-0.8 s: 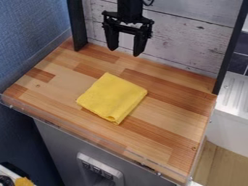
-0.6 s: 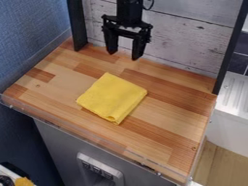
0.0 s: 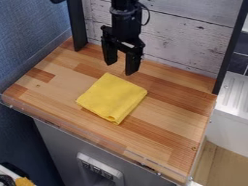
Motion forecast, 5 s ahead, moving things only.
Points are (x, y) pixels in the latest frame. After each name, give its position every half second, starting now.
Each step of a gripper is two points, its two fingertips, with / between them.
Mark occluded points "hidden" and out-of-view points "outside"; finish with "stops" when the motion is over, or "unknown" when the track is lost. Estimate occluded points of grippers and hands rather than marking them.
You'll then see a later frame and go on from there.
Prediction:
folded yellow cloth: (112, 97) (112, 97) (112, 97) (112, 97) (112, 97) (115, 99) (121, 100) (126, 101) (134, 107) (135, 98) (135, 92)
black robot gripper: (111, 64)/(129, 75) (115, 66)/(121, 78) (117, 70)/(116, 83) (116, 78)/(114, 91) (113, 89)/(111, 99) (116, 99)/(115, 103) (120, 103)/(121, 105) (125, 106)/(127, 107) (133, 111)/(136, 113) (117, 88)/(133, 92) (107, 73)/(131, 80)

